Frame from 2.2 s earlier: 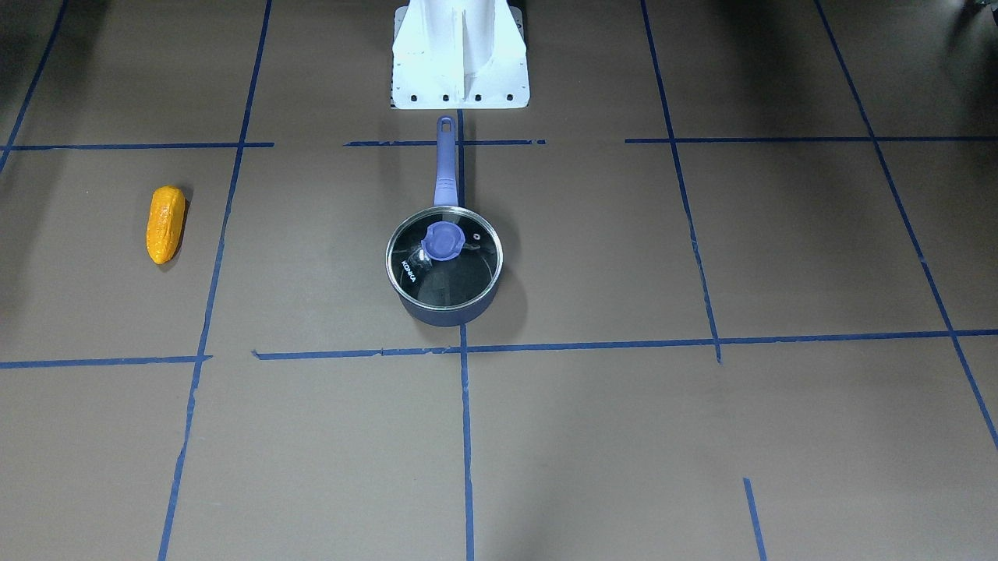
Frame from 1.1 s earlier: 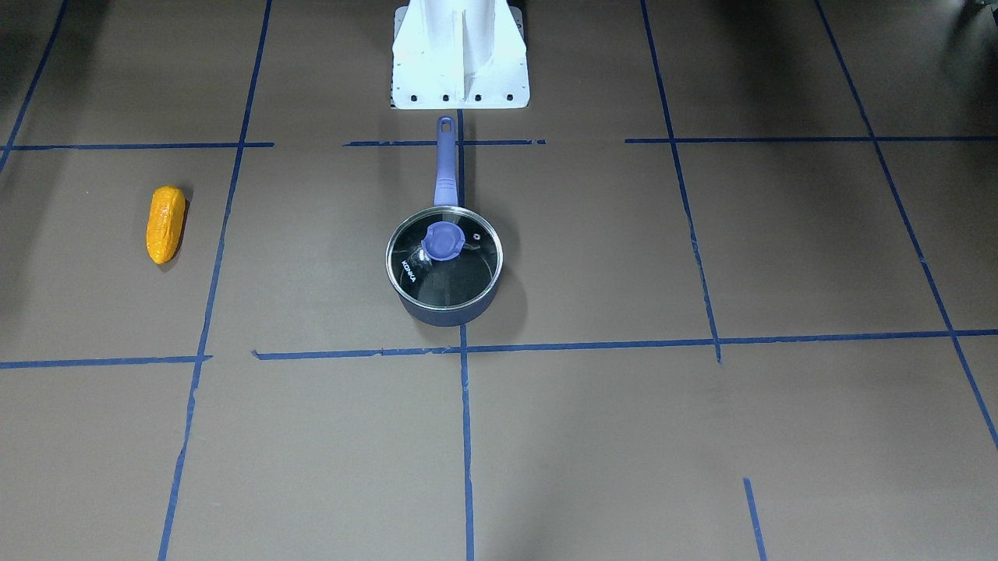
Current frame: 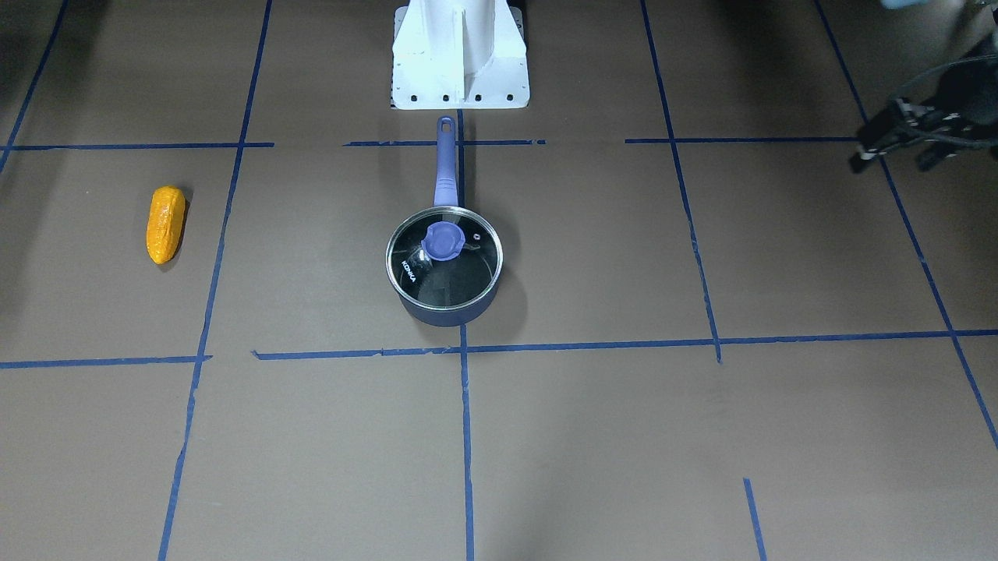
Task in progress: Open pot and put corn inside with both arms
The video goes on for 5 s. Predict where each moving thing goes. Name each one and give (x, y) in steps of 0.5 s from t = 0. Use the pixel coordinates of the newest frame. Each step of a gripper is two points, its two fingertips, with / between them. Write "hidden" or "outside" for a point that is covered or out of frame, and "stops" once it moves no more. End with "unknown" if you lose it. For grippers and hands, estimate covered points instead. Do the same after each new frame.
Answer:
glass pot lid with blue knob: (444, 256) (444, 256) (444, 256) (444, 256) (444, 256) (444, 256) (444, 256) (446, 253) (448, 250) (505, 249) (564, 250)
robot's left gripper: (920, 166)/(858, 168) (743, 168)/(681, 172) (601, 178)/(536, 187) (507, 204)/(443, 215) (474, 221)/(411, 233) (469, 236)/(409, 248) (468, 235)/(410, 247) (466, 238)/(416, 248) (461, 230)/(419, 237) (512, 226)/(470, 233) (599, 225)/(558, 230)

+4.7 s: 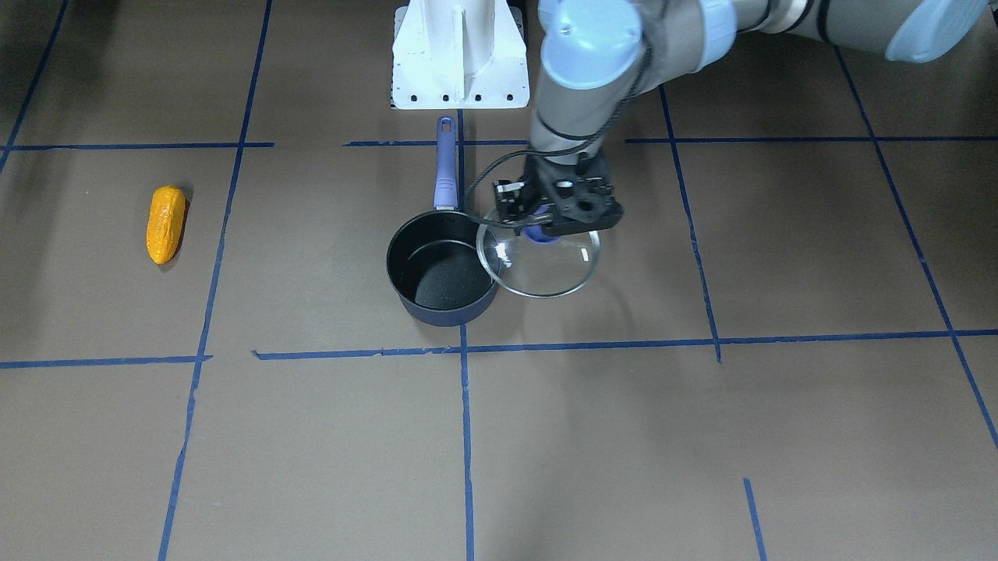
glass pot lid with blue knob: (538, 249) (582, 250) (616, 254) stops
yellow corn cob: (165, 224) (165, 224) (165, 224) (165, 224) (165, 224) (165, 224) (165, 224) (166, 224) (167, 223) (175, 223) (220, 222)
robot's left gripper: (554, 226)/(513, 232) (616, 226)/(575, 231) (636, 235)/(598, 240) (642, 246)/(607, 252) (640, 245)/(605, 250) (648, 238)/(596, 245) (660, 238)/(607, 245) (669, 232)/(615, 240) (670, 227)/(616, 235) (675, 222)/(620, 229) (752, 217)/(690, 217)
robot's right gripper: outside outside (38, 233)/outside (98, 234)/(43, 231) (103, 233)/(49, 230) (122, 231)/(67, 227) (178, 227)/(125, 224) (196, 224)/(144, 221) (194, 226)/(148, 222) (185, 224)/(164, 223) (210, 222)/(187, 221)

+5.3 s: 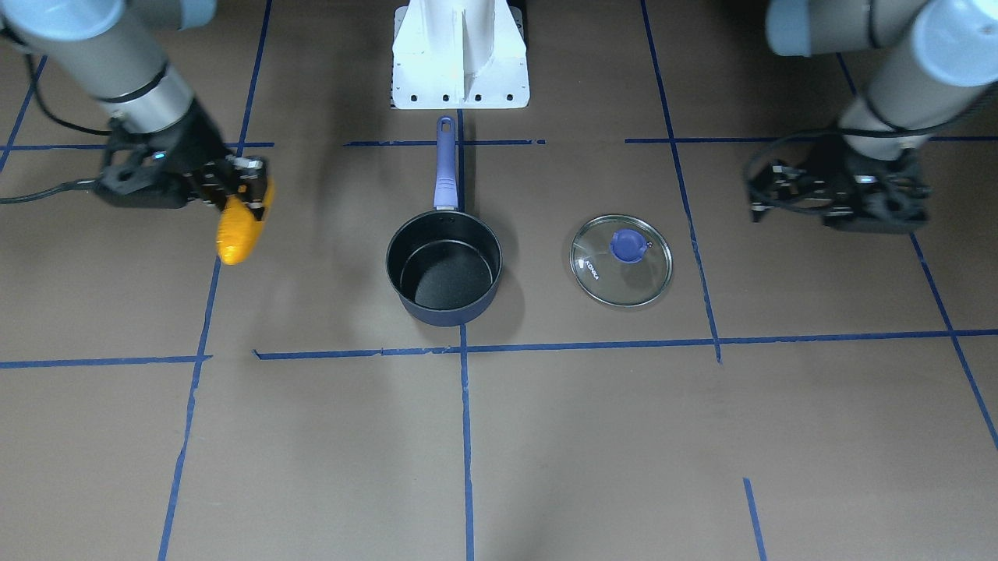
yellow corn cob: (243, 221) (321, 232) (400, 243) (436, 252) (433, 260) (430, 268) stops
robot's left gripper: (818, 221)/(753, 217) (945, 219)/(875, 211) outside/(944, 205) outside/(980, 205) outside/(990, 204) outside outside outside outside stops
robot's right gripper: (261, 219)/(236, 218) (384, 230)/(357, 229) (447, 246)/(422, 244) (462, 248)/(427, 245) (475, 243)/(414, 239) (423, 255)/(360, 251) (207, 282)/(134, 287) outside outside outside outside

